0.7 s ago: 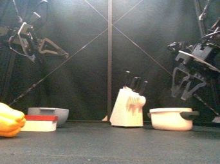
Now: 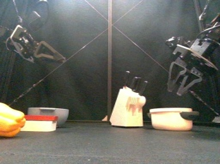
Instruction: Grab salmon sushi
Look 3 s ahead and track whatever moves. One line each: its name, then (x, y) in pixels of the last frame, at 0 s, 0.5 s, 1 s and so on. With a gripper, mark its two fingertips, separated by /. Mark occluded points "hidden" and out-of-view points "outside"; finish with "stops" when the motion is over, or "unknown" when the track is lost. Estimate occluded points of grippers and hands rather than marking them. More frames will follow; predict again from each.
left gripper: (63, 61)/(65, 60) (54, 64)/(57, 63) (33, 74)/(46, 79) (32, 96)/(45, 99) (36, 116)/(50, 115) (37, 120)/(52, 117) (37, 123)/(54, 119)

